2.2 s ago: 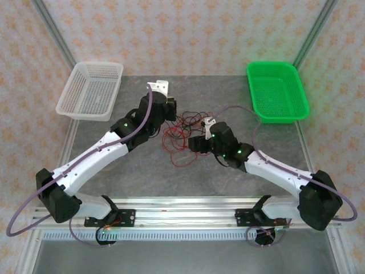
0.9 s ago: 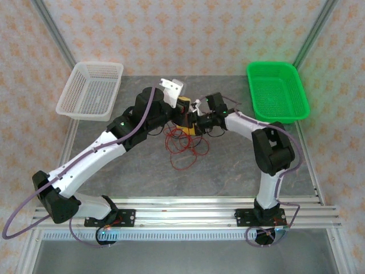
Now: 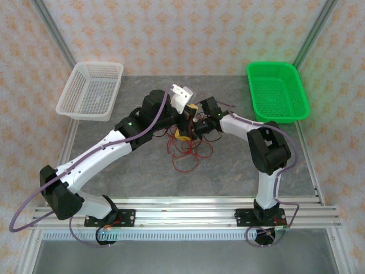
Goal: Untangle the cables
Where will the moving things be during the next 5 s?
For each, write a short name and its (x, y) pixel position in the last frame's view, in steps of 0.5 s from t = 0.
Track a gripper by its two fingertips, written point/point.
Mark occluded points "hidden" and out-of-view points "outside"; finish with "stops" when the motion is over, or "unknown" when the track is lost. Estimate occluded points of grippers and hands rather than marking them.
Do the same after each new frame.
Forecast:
red cable: (185, 136) (186, 135) (180, 116) (161, 104) (123, 101) (113, 89) (122, 70) (114, 57) (93, 64) (91, 82) (95, 92)
red cable: (189, 151) (192, 151) (197, 133) (197, 126) (199, 136) (200, 141) stops
tangle of red and black cables: (190, 139) (191, 138) (191, 129) (191, 126) (192, 128) (193, 129) stops
robot's left gripper: (196, 107)/(196, 107) (196, 107)/(196, 107) (164, 81)/(164, 81) (125, 68)/(125, 68) (83, 42)/(83, 42) (67, 25)/(67, 25) (102, 1)/(102, 1) outside (50, 12)/(50, 12) (54, 44)/(54, 44) (82, 79)/(82, 79)
robot's right gripper: (176, 137)/(177, 138) (182, 133)/(182, 133) (208, 106)/(208, 106) (219, 104)/(219, 104) (224, 114)/(224, 114) (218, 112)/(227, 115) (216, 96)/(232, 99) (218, 103)/(235, 104) (215, 115)/(231, 116) (214, 124)/(229, 125) (215, 127)/(230, 128)

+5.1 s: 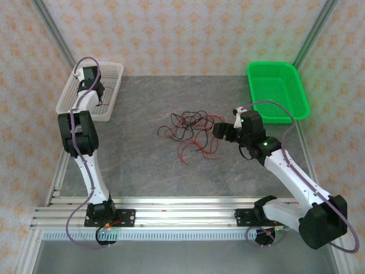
red cable: (200, 143) (200, 143) (200, 143) (200, 143) (200, 144) (199, 143) (199, 131) (202, 112) (205, 97) (209, 89) (219, 75)
black cable: (179, 128) (179, 128) (179, 128) (179, 128) (179, 128) (178, 128) (179, 127) (183, 127) (188, 126) (189, 128) (185, 129)
tangle of red and black cables: (194, 130) (194, 130) (194, 130) (194, 130) (194, 130) (194, 130) (195, 129) (200, 127) (204, 127) (206, 129) (205, 130)
robot's left gripper: (87, 88)/(87, 88) (86, 97)/(102, 89) (98, 65)/(118, 57) (116, 77)/(138, 71) (124, 99)/(144, 95) (128, 106)/(146, 103) (143, 113)/(159, 113) (172, 118)/(186, 122) (184, 115)/(198, 121) (194, 108)/(200, 112) (191, 122)/(191, 122)
robot's right gripper: (215, 127)/(230, 129) (216, 128)/(231, 130) (216, 132)/(230, 134) (198, 144)/(207, 143) (196, 143)/(203, 141) (198, 142)/(199, 142) (198, 115)/(198, 115) (204, 92)/(204, 92) (211, 71)/(211, 71) (215, 69)/(215, 69) (236, 48)/(236, 48)

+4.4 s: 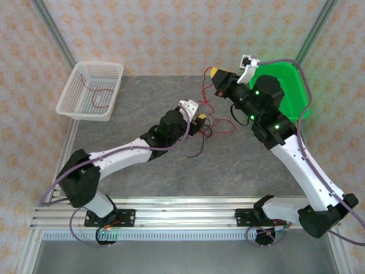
red cable: (207, 92) (217, 78) (227, 63) (237, 49) (220, 71) (198, 106) (194, 108) (189, 111) (156, 78) (123, 44) (107, 46)
black cable: (189, 127) (186, 129) (182, 130) (179, 131) stops
robot's left gripper: (190, 106)/(202, 114) (192, 118)/(193, 118) (179, 127)/(179, 127) (168, 119)/(182, 121) (166, 107)/(183, 113) (173, 95)/(188, 107) (185, 98)/(194, 107) (187, 92)/(187, 92) (143, 53)/(143, 53) (101, 28)/(101, 28) (80, 29)/(80, 29)
robot's right gripper: (213, 70)/(213, 70) (228, 58)/(228, 58) (250, 21)/(250, 21) (252, 20)/(252, 20) (222, 45)/(222, 45) (197, 89)/(197, 89) (190, 100)/(190, 100) (193, 103)/(199, 93) (202, 106)/(217, 92) (201, 127)/(213, 115) (198, 133)/(210, 122)

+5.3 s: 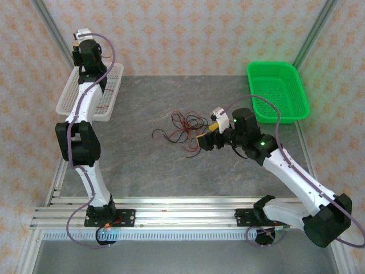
red cable: (99, 60) (96, 88) (95, 99) (95, 102) stops
black cable: (177, 131) (177, 131) (177, 131) (177, 131) (177, 131) (177, 131) (176, 130) (178, 119) (185, 104) (190, 88) (196, 76)
robot's left gripper: (77, 46)/(77, 46) (83, 73)/(83, 73) (83, 89)/(92, 86) (93, 87)/(103, 82) (91, 66)/(102, 60) (111, 61)/(123, 57) (139, 52)/(152, 53) (168, 62)/(181, 67) (160, 58)/(175, 62) (153, 69)/(169, 72) (172, 96)/(185, 102)
robot's right gripper: (198, 138)/(209, 128) (197, 139)/(208, 130) (198, 139)/(210, 132) (202, 138)/(215, 137) (173, 142)/(185, 136) (162, 139)/(170, 133) (166, 134)/(166, 134) (172, 107)/(172, 107) (181, 86)/(181, 86) (191, 60)/(191, 60) (197, 50)/(197, 50)

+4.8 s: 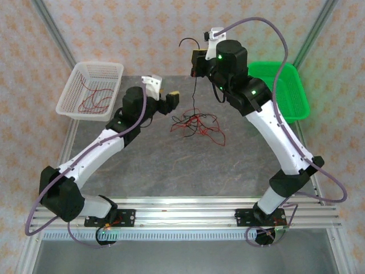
black cable: (193, 78) (199, 73) (205, 65) (228, 61) (264, 63) (277, 63) (280, 74) (273, 91) (272, 97) stops
black cable: (186, 120) (187, 125) (189, 133) (191, 142) stops
tangle of red and black cables: (200, 127) (200, 131) (202, 141) (206, 152) stops
robot's left gripper: (163, 87)/(177, 92) (187, 99)/(198, 106) (190, 109)/(200, 113) (184, 126)/(194, 129) (175, 113)/(187, 116) (162, 115)/(179, 120) (157, 123)/(174, 129) (151, 124)/(168, 128) (150, 127)/(167, 129) (154, 131)/(170, 132) (159, 133)/(175, 134)
robot's right gripper: (195, 52)/(195, 52) (202, 48)/(202, 48) (210, 41)/(210, 41) (234, 16)/(234, 16) (278, 2)/(278, 2) (290, 15)/(290, 15) (288, 38)/(288, 38) (270, 77)/(270, 77) (265, 90)/(266, 90) (260, 90)/(272, 94) (263, 84)/(276, 89)

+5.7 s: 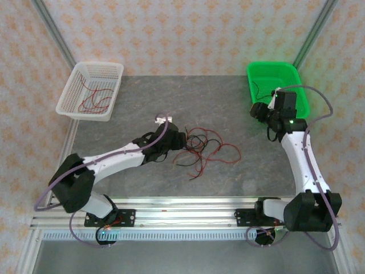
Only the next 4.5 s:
black cable: (191, 142) (191, 142) (189, 136) (189, 125) (191, 117) (189, 106) (171, 87) (177, 88) (190, 96) (202, 104)
tangle of red and black cables: (206, 152) (206, 152) (202, 150) (198, 146) (198, 144) (201, 142) (204, 142) stops
robot's left gripper: (169, 138)/(182, 137) (173, 138)/(181, 137) (182, 126)/(182, 126) (189, 102)/(189, 102) (193, 87)/(193, 87) (185, 78)/(185, 78) (162, 57)/(162, 57) (163, 57)/(163, 57) (183, 67)/(183, 67) (198, 78)/(198, 78)
robot's right gripper: (255, 109)/(264, 113) (244, 119)/(250, 122) (220, 134)/(225, 136) (196, 130)/(198, 132) (192, 130)/(195, 132) (203, 131)/(206, 134) (213, 130)/(215, 133) (214, 124)/(221, 127) (204, 122)/(215, 114) (196, 102)/(209, 92)

